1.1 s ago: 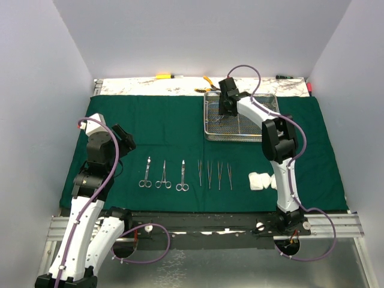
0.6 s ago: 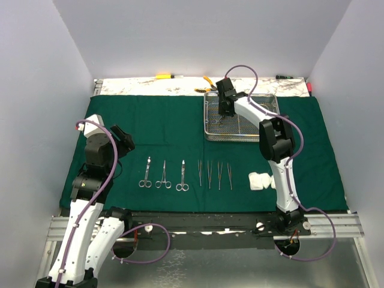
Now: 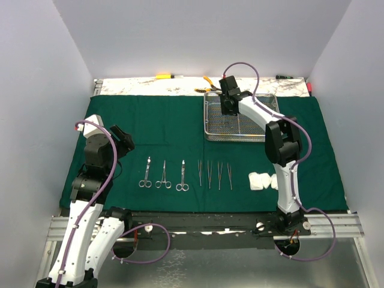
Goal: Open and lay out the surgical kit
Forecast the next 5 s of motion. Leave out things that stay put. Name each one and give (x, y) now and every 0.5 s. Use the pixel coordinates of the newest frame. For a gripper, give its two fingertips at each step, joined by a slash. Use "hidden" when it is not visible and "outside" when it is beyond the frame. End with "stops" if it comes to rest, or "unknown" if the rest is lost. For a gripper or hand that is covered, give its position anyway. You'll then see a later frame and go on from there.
steel ring-handled forceps: (225, 118) (229, 115) (224, 103) (174, 131) (137, 161) (131, 169) (131, 172) stops
robot's left gripper: (116, 141)/(129, 135) (117, 141)/(130, 135) (116, 140)/(129, 132) (110, 145)/(122, 136) (95, 152)/(108, 142) (95, 154)/(108, 143) (96, 154)/(108, 143) (96, 154)/(109, 143) (96, 147)/(113, 136) (99, 143)/(117, 135) (92, 145)/(111, 138)
robot's right gripper: (227, 113)/(227, 113) (228, 109)/(228, 109) (223, 96)/(223, 96) (176, 123)/(176, 123) (137, 153)/(137, 153) (133, 161)/(133, 161) (132, 165)/(132, 165) (130, 166)/(133, 167) (131, 157)/(138, 158) (198, 138)/(210, 138) (272, 129)/(285, 129)

